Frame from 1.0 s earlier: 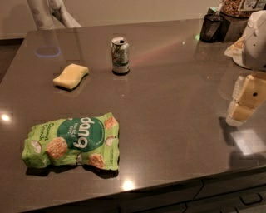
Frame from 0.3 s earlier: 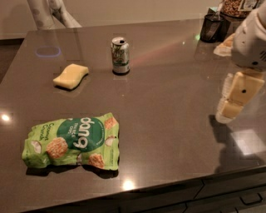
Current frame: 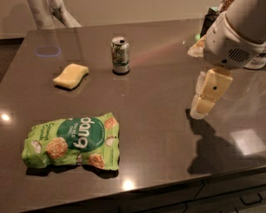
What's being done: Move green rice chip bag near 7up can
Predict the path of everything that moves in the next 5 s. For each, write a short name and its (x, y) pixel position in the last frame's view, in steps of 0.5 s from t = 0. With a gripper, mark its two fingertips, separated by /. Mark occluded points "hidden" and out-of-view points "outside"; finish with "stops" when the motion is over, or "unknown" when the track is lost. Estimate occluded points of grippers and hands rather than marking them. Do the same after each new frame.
green rice chip bag: (72, 142) (72, 142) (72, 142) (72, 142) (72, 142) (72, 142) (72, 142) (76, 136) (89, 123) (110, 103) (121, 89)
robot gripper: (196, 116)/(189, 53) (161, 121)/(154, 60) (130, 136)/(121, 75) (115, 152)/(105, 88) (103, 160)/(94, 96) (92, 165)/(86, 100) (84, 161)/(83, 116) (87, 148)/(88, 125) (98, 131)/(100, 119) (118, 110)/(119, 100) (127, 95)/(129, 86)

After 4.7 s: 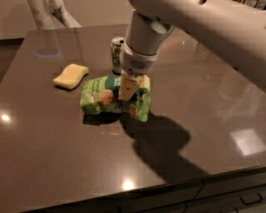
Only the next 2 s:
green rice chip bag: (116, 97) (123, 85) (126, 77) (130, 75) (136, 82)
robot gripper: (124, 103)/(126, 94) (129, 91)/(131, 83) (132, 84)/(134, 75) (132, 82)/(134, 67) (131, 89)/(134, 52)

